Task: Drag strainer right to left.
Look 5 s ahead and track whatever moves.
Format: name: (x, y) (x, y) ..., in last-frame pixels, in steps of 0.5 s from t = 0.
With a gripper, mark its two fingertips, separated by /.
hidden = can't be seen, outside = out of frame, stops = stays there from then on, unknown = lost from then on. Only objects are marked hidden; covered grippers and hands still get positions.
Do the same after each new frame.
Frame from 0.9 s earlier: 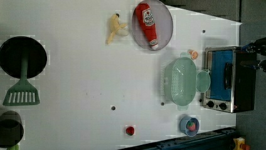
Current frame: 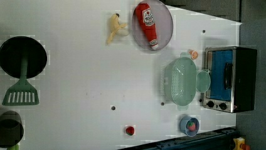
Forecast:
green oval strainer: (180, 81) (180, 81) (180, 81) (180, 81) (178, 81) (173, 80) (163, 83) (153, 84) (145, 83) (135, 81) (119, 81)
black robot gripper: outside outside outside (173, 69)/(173, 86) (170, 74)/(170, 91) (166, 72)/(166, 90) (154, 75)/(155, 94) (144, 76)/(145, 96) (135, 74)/(137, 94) (123, 70)/(124, 92) (106, 70)/(107, 93)

